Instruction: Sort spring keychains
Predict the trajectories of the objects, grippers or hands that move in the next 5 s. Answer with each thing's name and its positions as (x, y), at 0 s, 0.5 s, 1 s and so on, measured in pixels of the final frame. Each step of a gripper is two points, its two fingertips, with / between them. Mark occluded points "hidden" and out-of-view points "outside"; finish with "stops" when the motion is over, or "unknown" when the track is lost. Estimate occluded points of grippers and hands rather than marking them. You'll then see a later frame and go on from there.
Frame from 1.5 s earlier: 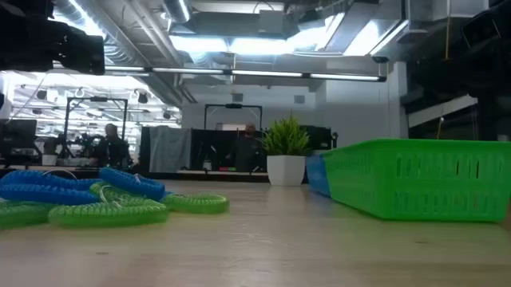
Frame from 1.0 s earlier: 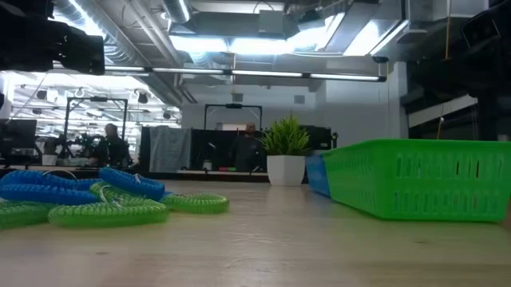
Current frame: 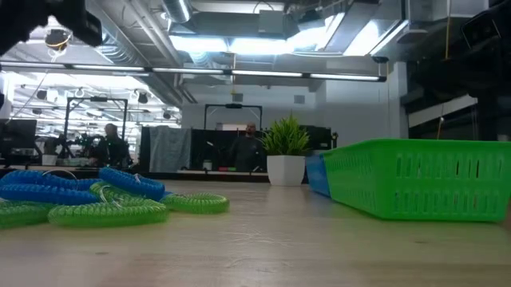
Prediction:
blue spring keychain: (132, 183) (132, 183) (132, 183) (131, 183) (129, 184) (127, 185) (127, 185) (128, 184) (127, 183) (128, 175) (191, 114)
left gripper: (101, 43)/(97, 35) (120, 50)/(126, 42) (139, 57)/(154, 49) (151, 73)/(174, 66) (135, 125)/(160, 120) (118, 178)/(146, 174) (127, 185)/(148, 183) (139, 183)/(151, 181) (141, 185)/(149, 183) (143, 173)/(150, 171) (200, 109)/(206, 107)

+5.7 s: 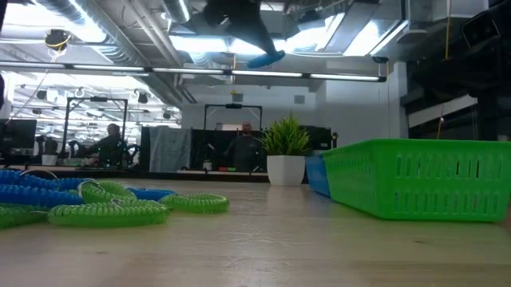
blue spring keychain: (266, 60) (278, 61) (293, 52) (306, 75) (319, 99) (330, 120) (335, 130) (337, 130) hidden hidden hidden
left gripper: (271, 56)/(275, 53) (283, 58)/(287, 56) (297, 49)/(301, 46) (310, 72)/(314, 69) (323, 95)/(327, 92) (334, 117)/(338, 113) (339, 127)/(343, 123) (340, 126)/(341, 122) (346, 114)/(341, 110) (331, 90)/(328, 85) (283, 77)/(286, 69)

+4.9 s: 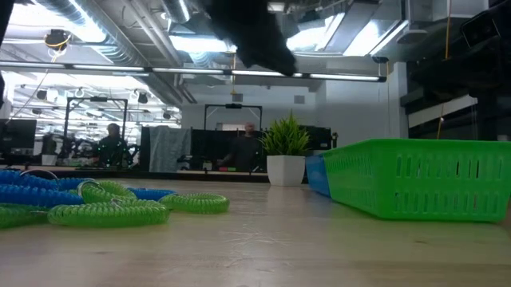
green spring keychain: (195, 203) (195, 203) (195, 203) (195, 203) (195, 203) (195, 203) (195, 203) (201, 201) (207, 182) (214, 108) (219, 2)
left gripper: (291, 75)/(293, 67) (253, 85)/(257, 78) (216, 94)/(221, 89) (212, 119)/(219, 114) (209, 143)/(217, 139) (206, 168)/(214, 164) (203, 197)/(210, 193) (207, 201)/(212, 198) (211, 181)/(218, 179) outside outside

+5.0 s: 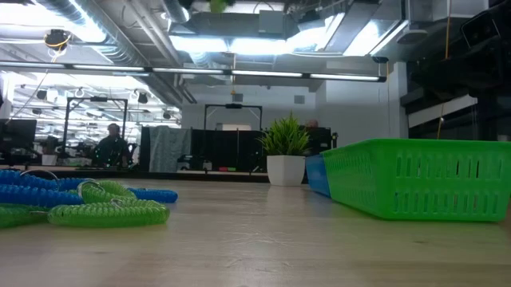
green spring keychain: (219, 2) hidden (276, 1) (301, 2) (314, 4) (356, 45) (386, 87) (398, 113) hidden hidden hidden
left gripper: outside outside outside outside (324, 2)/(322, 0) (360, 41)/(358, 38) (390, 84)/(388, 79) (401, 111)/(398, 106) (396, 113)/(389, 109) (390, 82)/(382, 84) (323, 55)/(321, 54)

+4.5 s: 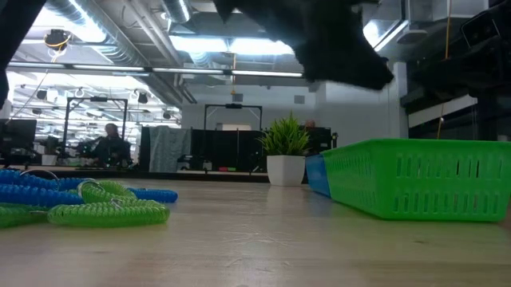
blue spring keychain: (150, 195) (150, 195) (150, 195) (150, 195) (150, 195) (150, 195) (149, 196) (152, 196) (152, 175) (161, 145) (175, 112)
left gripper: (390, 82)/(382, 84) (323, 55)/(321, 54) (256, 28)/(261, 23) (206, 39)/(223, 26) (178, 88)/(200, 75) (156, 148)/(172, 143) (153, 191)/(169, 188) (158, 198)/(168, 195) (161, 178)/(170, 176) (171, 147)/(179, 146) (186, 113)/(194, 112)

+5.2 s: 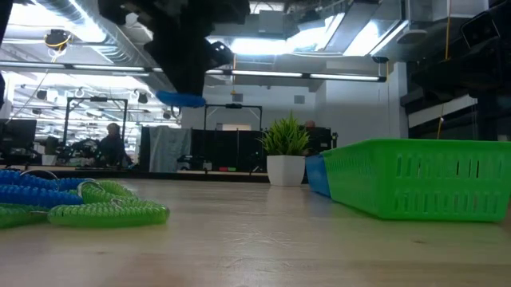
blue spring keychain: (181, 99) (179, 45) (180, 2) (198, 6) (229, 12) (253, 27) (277, 41) (303, 51) (329, 61) hidden hidden
left gripper: (192, 100)/(200, 98) (187, 45)/(194, 44) (185, 1)/(192, 0) (202, 4)/(208, 1) (230, 10)/(235, 7) (252, 26)/(257, 22) (276, 40)/(281, 36) (302, 50)/(306, 46) (329, 60)/(332, 57) (342, 74)/(344, 70) (346, 91)/(346, 87)

